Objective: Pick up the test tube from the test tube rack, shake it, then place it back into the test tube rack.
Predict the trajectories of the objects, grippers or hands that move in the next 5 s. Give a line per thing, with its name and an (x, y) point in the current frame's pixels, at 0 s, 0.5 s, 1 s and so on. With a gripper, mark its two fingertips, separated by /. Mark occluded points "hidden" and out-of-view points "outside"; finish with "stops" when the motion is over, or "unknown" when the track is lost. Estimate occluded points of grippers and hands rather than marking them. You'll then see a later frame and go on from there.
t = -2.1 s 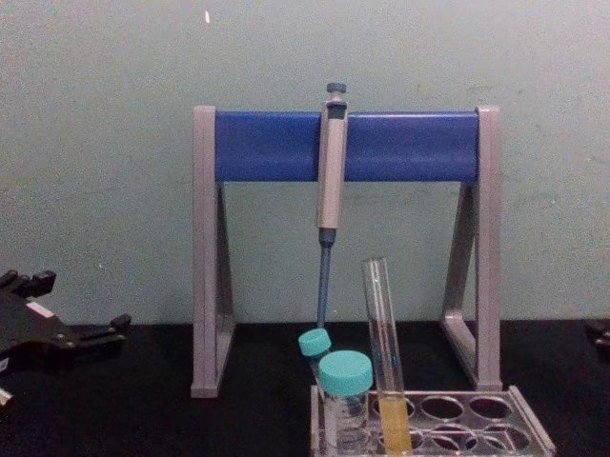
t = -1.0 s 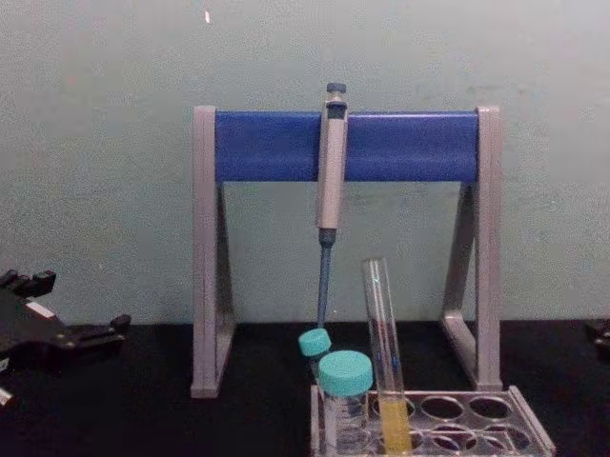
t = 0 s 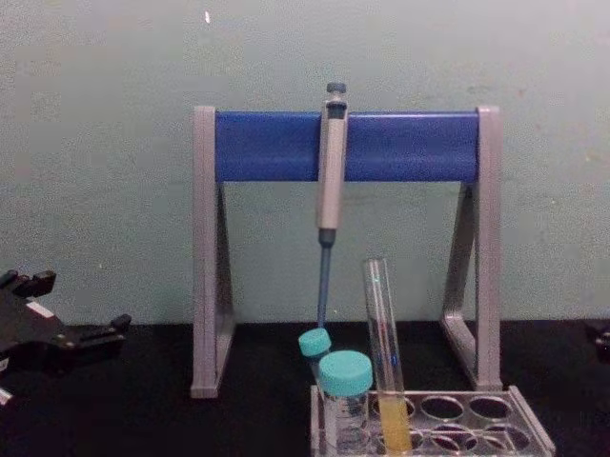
robot's right gripper: (590, 326)/outside (596, 329)/outside (596, 356)/outside (500, 371)/(557, 325) (407, 336)/(466, 303) (365, 334)/(427, 305) (349, 343)/(411, 317) (347, 344)/(409, 320) (355, 339)/(400, 321) (373, 333)/(389, 327) (374, 333)/(389, 327)

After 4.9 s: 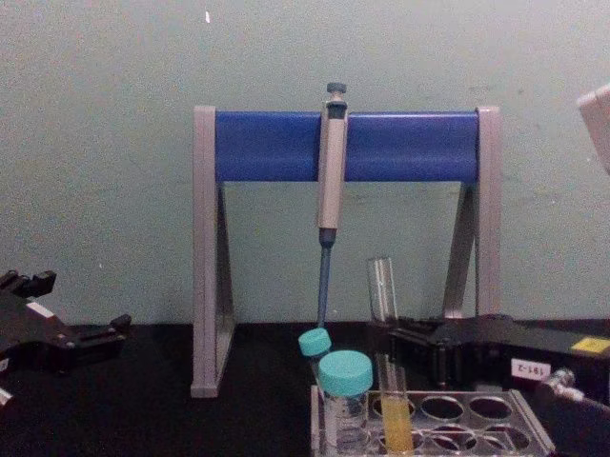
glass test tube with yellow liquid: (392, 376) (392, 344) (413, 244) (432, 159) (477, 175) (473, 187) (438, 196) (442, 204) (489, 233) (389, 220) (430, 207)
robot's right gripper: (374, 333)/(389, 327) (376, 298)/(390, 292) (401, 189)/(416, 184) (419, 111)/(434, 107) (445, 123)/(460, 119) (481, 172)/(496, 167) (400, 153)/(416, 148) (429, 150)/(444, 146) (476, 177)/(492, 173) (377, 166)/(393, 163) (420, 158)/(435, 155)

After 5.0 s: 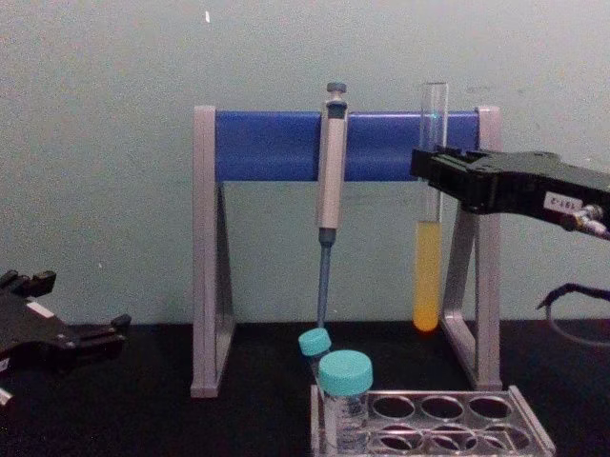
glass test tube with yellow liquid: (430, 207) (462, 213) (464, 217) (419, 211) (429, 201) (432, 192) (427, 200) (430, 258) (417, 288) (412, 311) (404, 338)
robot's right gripper: (420, 158)/(435, 155) (447, 156)/(463, 153) (466, 175)/(482, 172) (390, 143)/(406, 140) (420, 145)/(436, 142) (424, 144)/(439, 141) (410, 140)/(426, 136) (422, 203)/(436, 197) (407, 232)/(422, 226) (402, 257)/(416, 251) (394, 288)/(408, 280)

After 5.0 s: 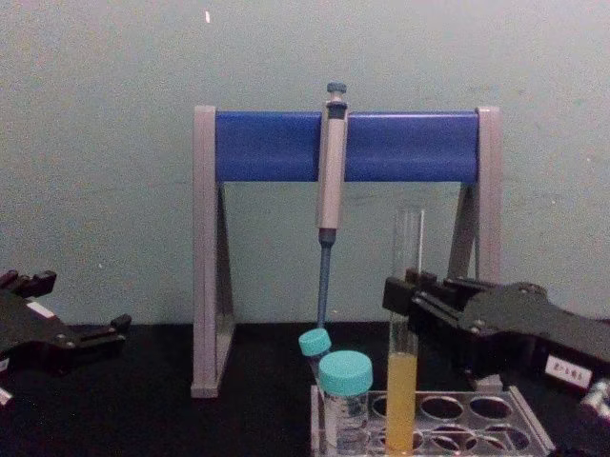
glass test tube with yellow liquid: (404, 338) (404, 358) (404, 378) (404, 381) (398, 379) (389, 377) stops
robot's right gripper: (394, 288)/(408, 280) (391, 317)/(406, 308) (391, 339)/(406, 330) (392, 344)/(407, 335) (383, 350)/(411, 334) (366, 359)/(425, 324) (359, 323)/(425, 286) (494, 195)/(575, 175) (559, 359)/outside (552, 407)/outside (551, 403)/outside

